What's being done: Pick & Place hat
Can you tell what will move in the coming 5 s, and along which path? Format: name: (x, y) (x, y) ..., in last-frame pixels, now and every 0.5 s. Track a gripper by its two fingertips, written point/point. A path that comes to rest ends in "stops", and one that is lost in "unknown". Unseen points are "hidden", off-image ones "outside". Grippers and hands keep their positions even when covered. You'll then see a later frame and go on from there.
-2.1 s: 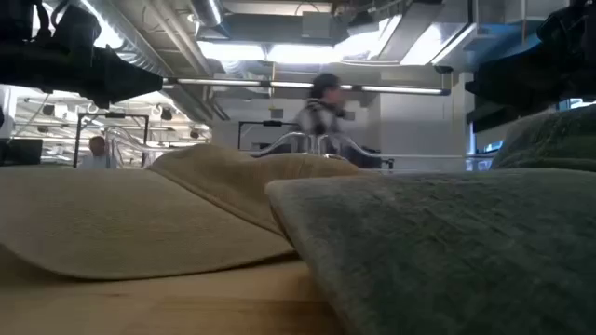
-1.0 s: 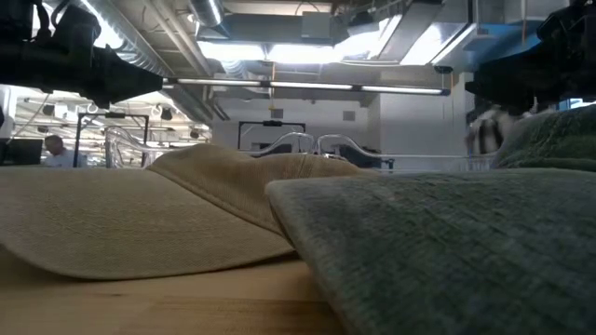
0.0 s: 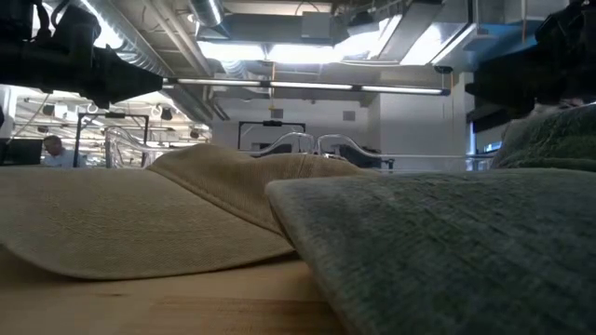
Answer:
dark green cap: (480, 233) (480, 233) (480, 233) (480, 233) (480, 233) (480, 233) (480, 233) (480, 233) (480, 233) (432, 233) (400, 233)
robot's right gripper: (476, 69)/(464, 88) (473, 64)/(464, 96) (464, 81)/(469, 103) (474, 18)/(477, 41) outside outside outside outside outside outside outside

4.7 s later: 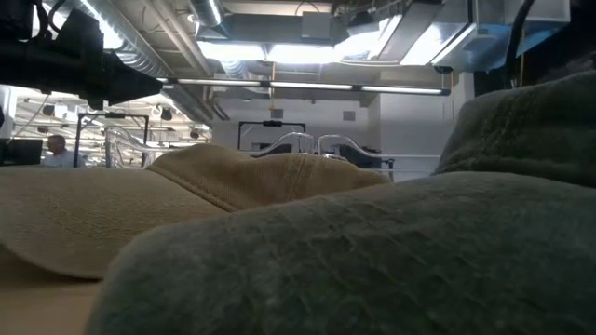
dark green cap: (400, 233) (400, 233) (400, 233) (397, 232) (387, 232) (382, 233) stops
tan cap: hidden hidden hidden hidden (582, 54) (484, 32) (504, 46) (513, 84) (500, 104) (491, 119) (487, 124)
robot's right gripper: outside outside outside outside outside outside outside (483, 50)/(485, 52) (473, 63)/(475, 64) (461, 87)/(463, 88) (459, 92)/(459, 92)

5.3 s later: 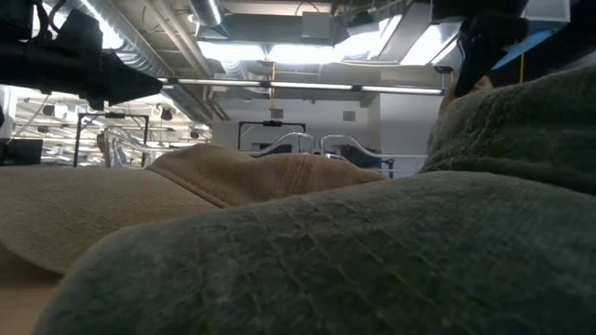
robot's left gripper: (161, 90)/(163, 86) (161, 90)/(163, 85) (161, 90)/(163, 85) (161, 90)/(163, 85) (163, 80)/(163, 70) stops
robot's right gripper: (456, 96)/(455, 95) (470, 98)/(468, 98) (471, 98)/(467, 98) (479, 60)/(480, 63) (484, 21)/(487, 32) (464, 2)/(466, 15) (456, 12)/(458, 23) (466, 3)/(466, 20) outside/(472, 16) (468, 2)/(467, 20) (459, 10)/(463, 37)

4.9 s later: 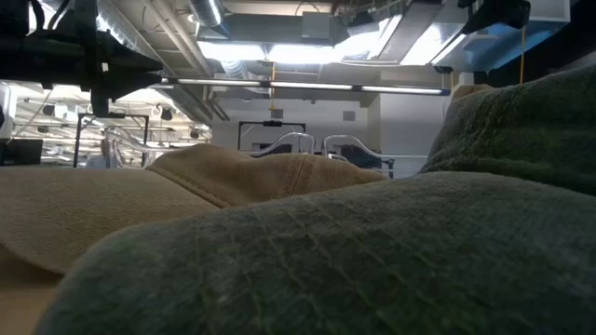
dark green cap: hidden hidden hidden hidden hidden hidden hidden hidden (406, 169) (385, 93) (361, 53)
robot's left gripper: (162, 78)/(163, 68) (162, 78)/(163, 68) (161, 81)/(163, 71) (161, 81)/(163, 71) (159, 86)/(161, 77) (154, 90)/(158, 83) (154, 90)/(158, 83) (154, 90)/(159, 83) (158, 54)/(159, 43) (202, 19)/(204, 9) outside
robot's right gripper: (460, 10)/(463, 34) (458, 8)/(462, 39) (440, 29)/(457, 54) (420, 66)/(440, 86) (400, 141)/(424, 154) (408, 190)/(433, 196) (412, 213)/(428, 215) (421, 215)/(424, 215) (408, 146)/(411, 146) (383, 44)/(385, 44) (367, 10)/(367, 10)

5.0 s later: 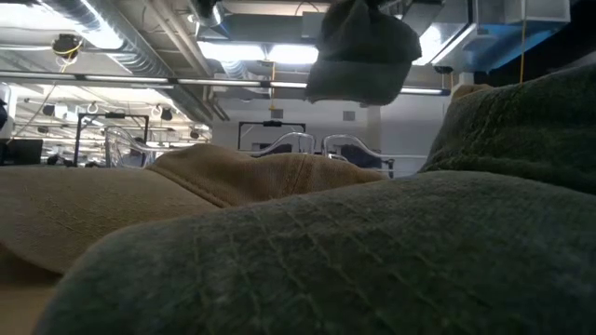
dark green cap: (361, 53) (321, 67) (304, 65) (298, 62) (285, 54) (280, 53) (282, 58) (282, 57) (283, 40) (284, 23) (287, 24)
robot's left gripper: outside (285, 3)/outside (288, 2)/outside (288, 5)/outside outside (284, 13)/outside (285, 7)/(287, 2) (287, 2)/(287, 2) outside outside outside
robot's right gripper: (367, 10)/(367, 10) (341, 17)/(340, 17) (322, 14)/(322, 14) (316, 7)/(315, 8) (316, 7)/(315, 7) (316, 7)/(316, 8) (316, 7)/(316, 7) (318, 7)/(317, 8) outside outside outside

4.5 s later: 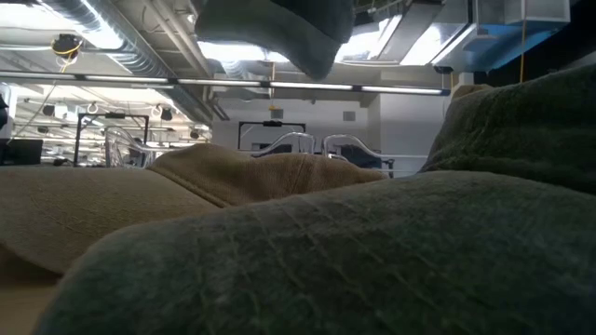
dark green cap: (284, 23) (287, 24) (289, 26) (291, 29) (310, 39) (332, 42) (321, 48) (308, 57) (302, 54) (303, 61) (305, 68)
robot's left gripper: outside outside outside outside outside (282, 6)/outside (293, 19)/(291, 4) (294, 7)/outside (301, 14)/outside (299, 21)/outside (298, 23)/(291, 7)

